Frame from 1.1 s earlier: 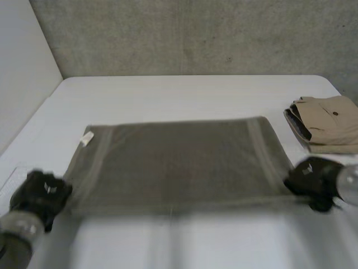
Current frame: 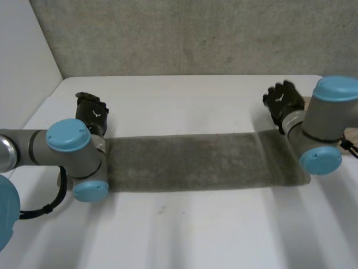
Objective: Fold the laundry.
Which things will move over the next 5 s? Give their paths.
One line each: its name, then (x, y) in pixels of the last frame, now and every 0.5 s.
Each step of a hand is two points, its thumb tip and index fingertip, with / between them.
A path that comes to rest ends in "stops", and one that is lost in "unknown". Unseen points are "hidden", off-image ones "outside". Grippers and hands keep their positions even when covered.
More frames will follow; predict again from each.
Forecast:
gray towel: (186, 161) (186, 162) (187, 164) (188, 166) (188, 170) (188, 174) (181, 175) (175, 176) (171, 177) stops
left robot hand: (102, 127)/(107, 110) (98, 136)/(103, 114) (94, 144)/(99, 118) (88, 150)/(94, 117) (80, 150)/(88, 111) (79, 150)/(88, 105) (102, 152)/(114, 103) (126, 154)/(139, 100) (141, 177)/(154, 122) (140, 197)/(151, 144) (141, 187)/(153, 133)
right robot hand: (281, 132)/(265, 100) (291, 149)/(280, 126) (301, 167)/(294, 151) (275, 178)/(269, 165) (196, 181)/(183, 164) (137, 182)/(120, 160) (160, 179)/(143, 147) (183, 176)/(166, 134) (197, 183)/(181, 138) (199, 190)/(183, 147) (199, 186)/(183, 140)

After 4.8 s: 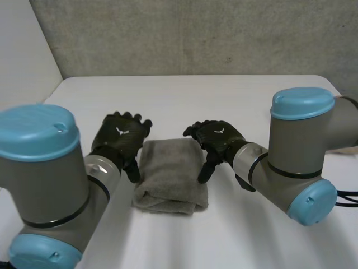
gray towel: (171, 177) (171, 177) (171, 177) (171, 177) (171, 175) (171, 173) (206, 160) (264, 139) (322, 119) (346, 111) (346, 112)
left robot hand: (136, 180)/(149, 123) (148, 197)/(159, 149) (139, 169)/(154, 115) (152, 134)/(172, 63) (151, 142)/(172, 74) (150, 149)/(172, 84) (151, 152)/(172, 89) (152, 152)/(172, 90) (153, 152)/(173, 90) (154, 153)/(174, 92) (154, 154)/(175, 93)
right robot hand: (201, 180)/(184, 134) (195, 193)/(182, 150) (204, 178)/(186, 131) (205, 211)/(179, 161) (199, 206)/(176, 166) (192, 201)/(172, 170) (222, 182)/(206, 157) (278, 154)/(264, 131) (333, 126)/(321, 105) outside outside

